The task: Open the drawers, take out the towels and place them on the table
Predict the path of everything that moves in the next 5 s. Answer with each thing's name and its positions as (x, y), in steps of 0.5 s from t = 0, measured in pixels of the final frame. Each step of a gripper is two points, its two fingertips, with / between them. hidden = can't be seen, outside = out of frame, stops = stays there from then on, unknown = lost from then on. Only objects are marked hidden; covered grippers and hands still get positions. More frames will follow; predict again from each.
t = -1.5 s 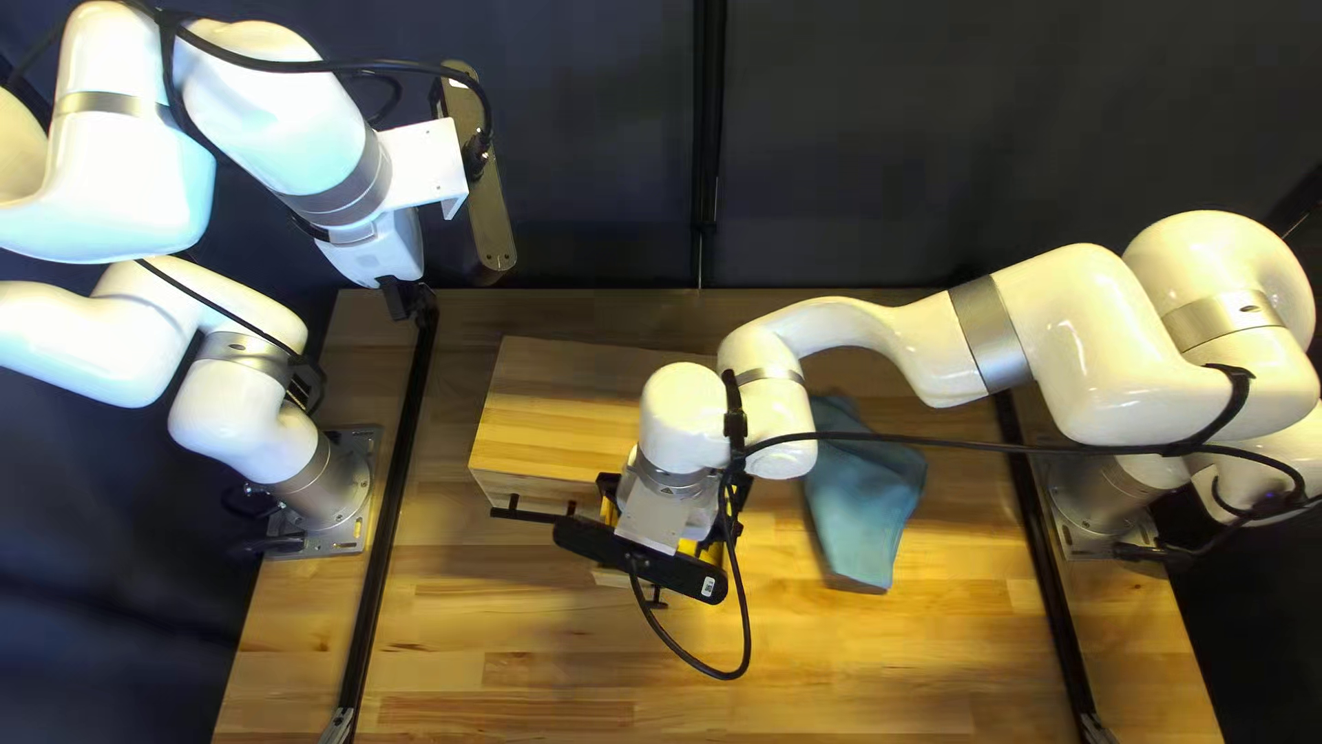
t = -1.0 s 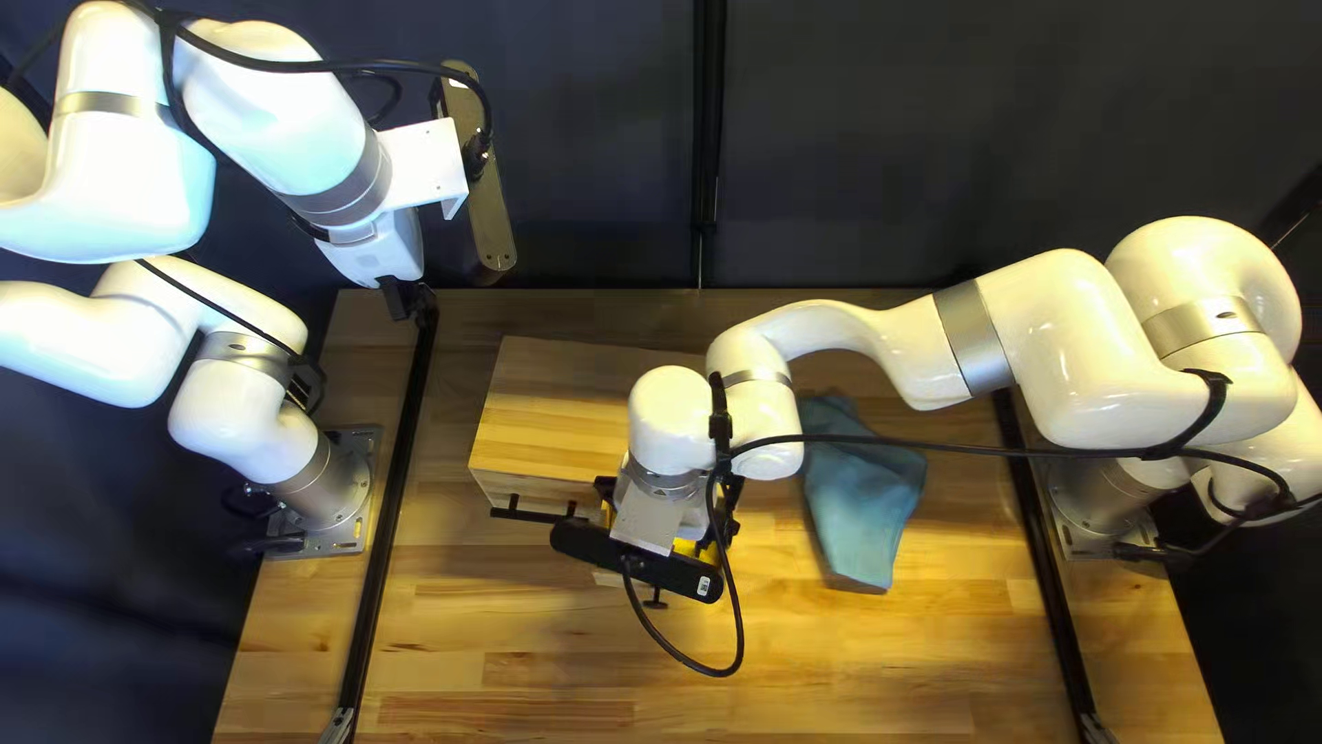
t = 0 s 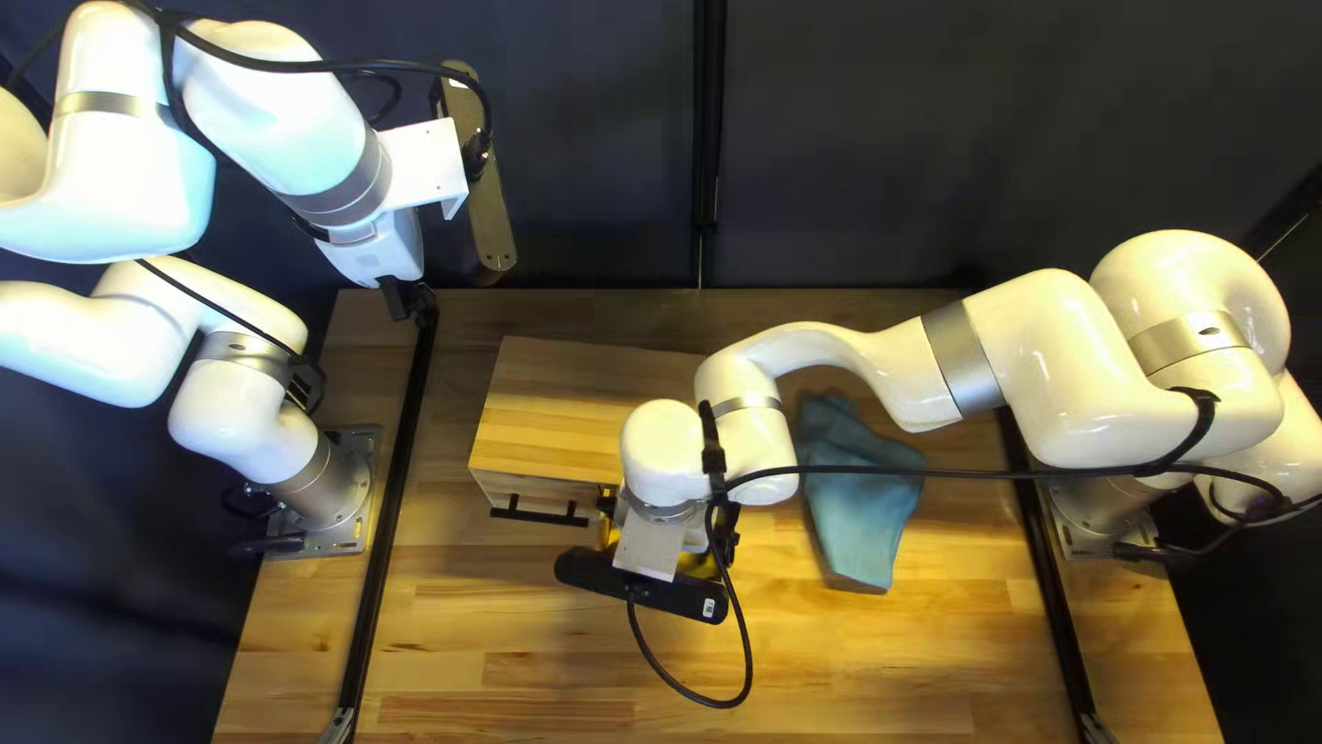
yellow towel: (663, 537) (662, 537) (661, 537) (660, 523) (684, 506) (760, 511) (833, 547) (867, 628) (901, 682) (921, 674) (908, 668)
right gripper: (616, 517)/(715, 539) (633, 521)/(695, 536) (651, 526)/(676, 532) (656, 511)/(672, 516) (680, 491)/(696, 498) (753, 495)/(769, 504) (830, 534)/(845, 544) (859, 618)/(874, 628) (894, 678)/(909, 688) (914, 676)/(929, 686) (903, 673)/(918, 683)

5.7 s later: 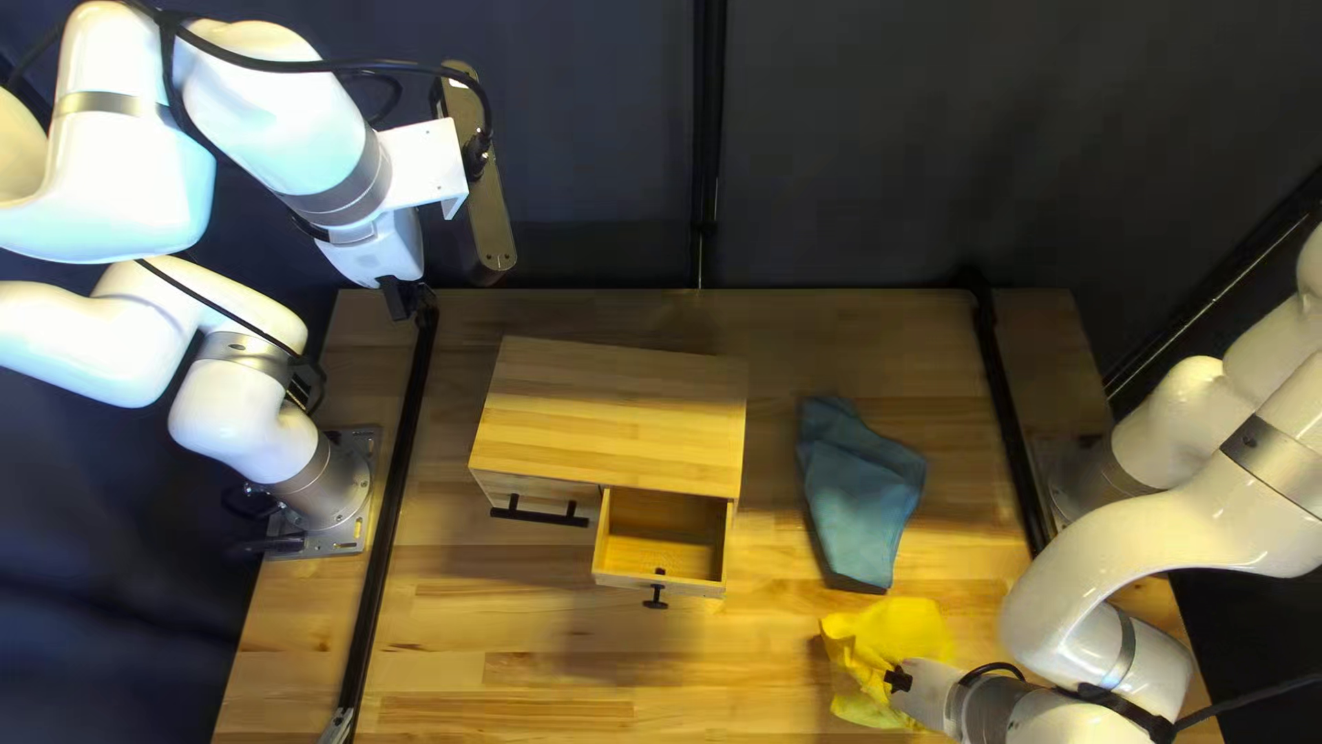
wooden drawer with black T-shaped knob: (661, 541) (661, 541) (661, 541) (661, 541) (661, 541) (661, 541) (661, 539) (661, 538) (662, 531) (664, 518) (667, 504)
right gripper: (888, 676)/(907, 688) (873, 680)/(945, 729) (843, 670)/(929, 723) (760, 619)/(860, 668) (663, 589)/(769, 622) (616, 576)/(727, 599) (602, 574)/(716, 590) (588, 573)/(705, 582) (588, 567)/(705, 573) (596, 557)/(712, 564) (604, 546)/(717, 556)

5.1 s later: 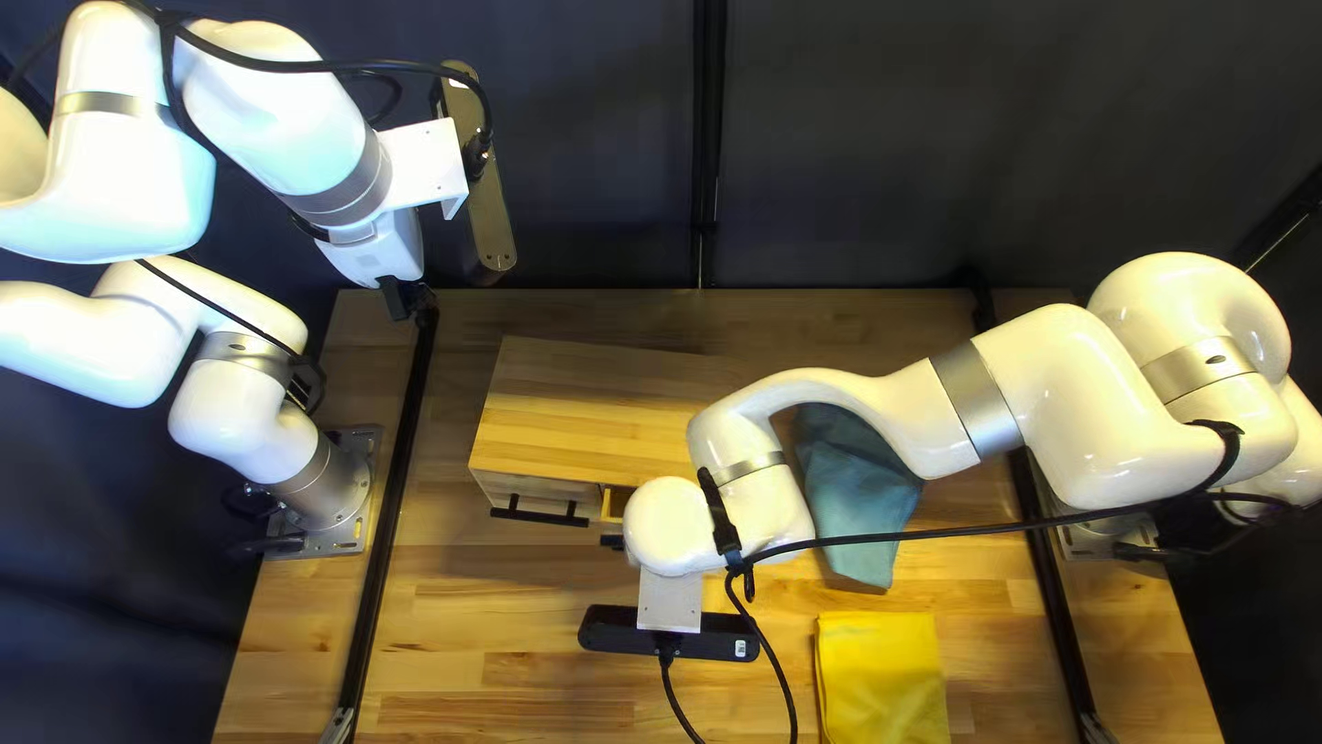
wooden drawer with black T-shaped knob: (667, 500) (670, 490) (671, 479) stops
right gripper: (605, 544)/(719, 554) (606, 534)/(720, 544) (599, 525)/(713, 533) (598, 523)/(711, 531) (596, 521)/(710, 528) (595, 519)/(709, 525) (596, 517)/(709, 523) (597, 516)/(710, 520) (591, 531)/(706, 536) (591, 576)/(710, 584) (649, 595)/(770, 615)

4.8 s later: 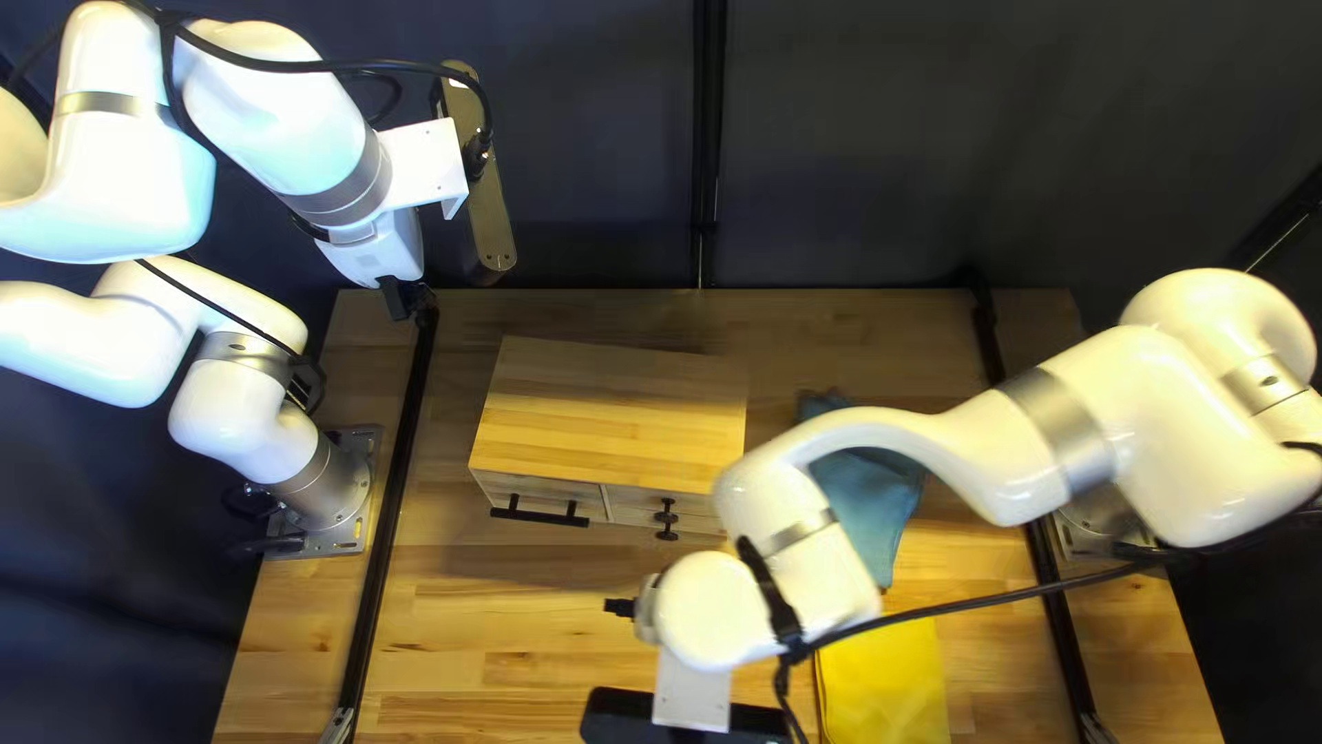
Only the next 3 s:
right gripper: (607, 606)/(729, 618) (711, 580)/(831, 609) (896, 470)/(983, 527) (1010, 317)/(1065, 376) (1023, 280)/(1048, 316) (1006, 292)/(1021, 313) (1002, 296)/(1016, 314)

